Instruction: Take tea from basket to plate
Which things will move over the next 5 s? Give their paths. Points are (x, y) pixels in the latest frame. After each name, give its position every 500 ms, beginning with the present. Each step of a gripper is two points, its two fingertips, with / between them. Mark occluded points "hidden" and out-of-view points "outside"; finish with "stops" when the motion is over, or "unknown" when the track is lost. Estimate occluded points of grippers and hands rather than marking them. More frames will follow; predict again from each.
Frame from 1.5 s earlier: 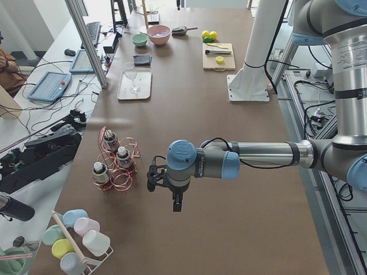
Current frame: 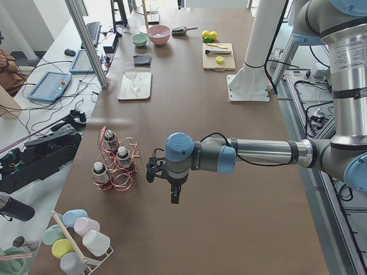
robot's left gripper: (175, 199)/(178, 179) (175, 199)/(177, 178) (175, 199)/(178, 178) (175, 199)/(178, 178) (173, 194)/(173, 173) (159, 179)/(151, 160) (135, 161)/(117, 148) (112, 146)/(90, 139) (112, 142)/(90, 137) (112, 141)/(92, 136) (111, 142)/(96, 138)
robot's right gripper: (178, 10)/(179, 5) (178, 10)/(179, 5) (178, 10)/(178, 5) (178, 10)/(178, 5) (178, 10)/(178, 5) (177, 9)/(177, 4) (176, 10)/(175, 6) (173, 20)/(168, 17) (174, 30)/(166, 28) (177, 38)/(167, 38) (175, 44)/(163, 43)

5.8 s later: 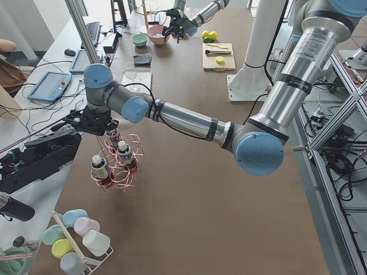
copper wire basket: (118, 160) (143, 134) (168, 108) (186, 88) (187, 81) stops
tea bottle: (115, 139) (140, 115) (166, 91) (184, 72) (181, 66) stops
tea bottle: (102, 171) (128, 143) (155, 115) (175, 92) (177, 85) stops
tea bottle: (127, 156) (152, 130) (177, 104) (195, 84) (193, 76) stops
robot's left gripper: (104, 132)/(99, 131) (131, 101)/(126, 99) (167, 73)/(163, 72) (187, 57)/(183, 56) (189, 52)/(186, 51) (186, 51)/(183, 51) (184, 52)/(181, 52) stops
robot's right gripper: (176, 43)/(164, 41) (176, 42)/(164, 40) (176, 41)/(164, 40) (176, 41)/(164, 40) (176, 42)/(164, 40) (177, 43)/(165, 41) (177, 42)/(165, 41) (178, 43)/(166, 41) (182, 47)/(169, 46) (184, 50)/(171, 49) (183, 54)/(170, 53)

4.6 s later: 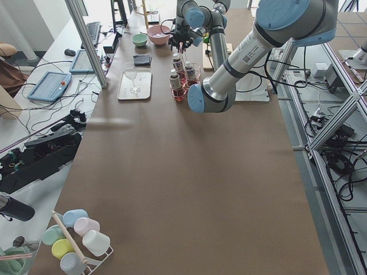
tea bottle: (179, 67) (179, 67) (179, 67) (179, 67) (178, 67) (177, 65) (175, 64) (173, 59) (170, 52) (156, 51) (143, 50)
tea bottle: (177, 85) (177, 85) (177, 85) (177, 85) (176, 85) (175, 84) (173, 84) (174, 83) (174, 83) (173, 83) (169, 85)
robot's right gripper: (183, 51)/(171, 50) (182, 55)/(170, 54) (182, 57)/(170, 56) (181, 58)/(170, 57) (180, 58)/(168, 57) (176, 57)/(169, 57) (173, 56)/(169, 55) (170, 48)/(165, 48) (168, 37)/(163, 36) (153, 34)/(149, 33) (137, 39)/(133, 37)

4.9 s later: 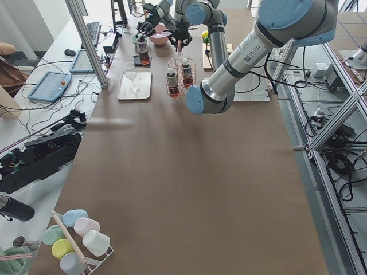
copper wire basket: (181, 77) (168, 89) (154, 101) (141, 116) (127, 134) (113, 152) (106, 167) (105, 174) (104, 177) stops
tea bottle: (143, 50) hidden hidden hidden hidden (135, 65) stops
tea bottle: (173, 82) (157, 95) (142, 108) (127, 125) (112, 145) (97, 165) (89, 180) (87, 187) (86, 190) stops
tea bottle: (187, 73) (174, 86) (161, 98) (147, 114) (133, 131) (119, 149) (112, 163) (111, 169) (110, 173) stops
robot's left gripper: (180, 52)/(176, 52) (175, 58)/(171, 58) (157, 73)/(153, 72) (121, 103)/(116, 102) (94, 137)/(89, 136) (91, 143)/(86, 143) (89, 148)/(84, 148) (87, 155)/(82, 154) (87, 156)/(81, 155) (93, 155)/(73, 152) (106, 149)/(85, 143)
robot's right gripper: (140, 38)/(136, 36) (131, 43)/(128, 40) (127, 45)/(125, 43) (129, 49)/(128, 47) (131, 52)/(129, 50) (131, 52)/(129, 50) (134, 54)/(130, 48) (131, 48)/(125, 42) (136, 44)/(129, 40) (144, 46)/(138, 43) (148, 42)/(142, 39)

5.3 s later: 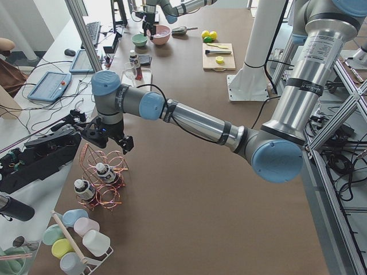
robot's left gripper: (124, 153)/(106, 143) (148, 176)/(139, 159) (155, 186)/(152, 168) (160, 185)/(161, 166) (167, 194)/(169, 175) (169, 199)/(170, 179) stops
robot's right gripper: (150, 40)/(144, 36) (161, 32)/(156, 28) (176, 24)/(173, 20) (185, 16)/(185, 12) (188, 11)/(189, 6) (187, 9)/(188, 4) stops

